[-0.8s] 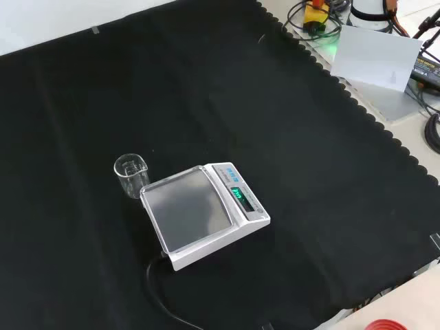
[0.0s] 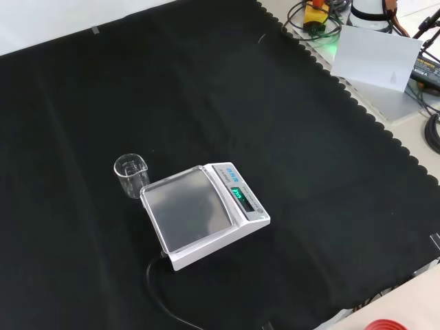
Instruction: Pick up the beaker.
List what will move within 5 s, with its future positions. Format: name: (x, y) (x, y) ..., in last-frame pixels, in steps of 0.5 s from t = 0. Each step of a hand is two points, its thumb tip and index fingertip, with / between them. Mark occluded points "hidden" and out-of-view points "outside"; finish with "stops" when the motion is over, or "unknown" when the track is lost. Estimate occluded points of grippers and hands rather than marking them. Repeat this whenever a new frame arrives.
white robot hand: outside outside outside (179, 27)/(107, 9) (165, 68)/(92, 47) (163, 116)/(90, 106) (167, 153)/(99, 152) (168, 165)/(103, 167) (162, 169)/(98, 170) (160, 174)/(97, 176) (159, 176)/(98, 179)

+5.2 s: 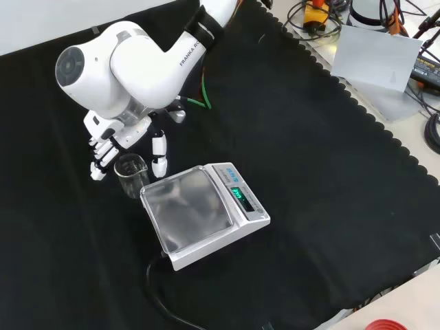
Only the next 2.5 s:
clear glass beaker: (133, 176) (132, 177) (135, 174) (139, 168) (138, 162) (133, 151)
white robot hand: (159, 175)/(98, 178) (153, 177)/(104, 181) (153, 180)/(116, 183) (146, 182)/(127, 180) (145, 178)/(127, 175) (142, 170)/(123, 164)

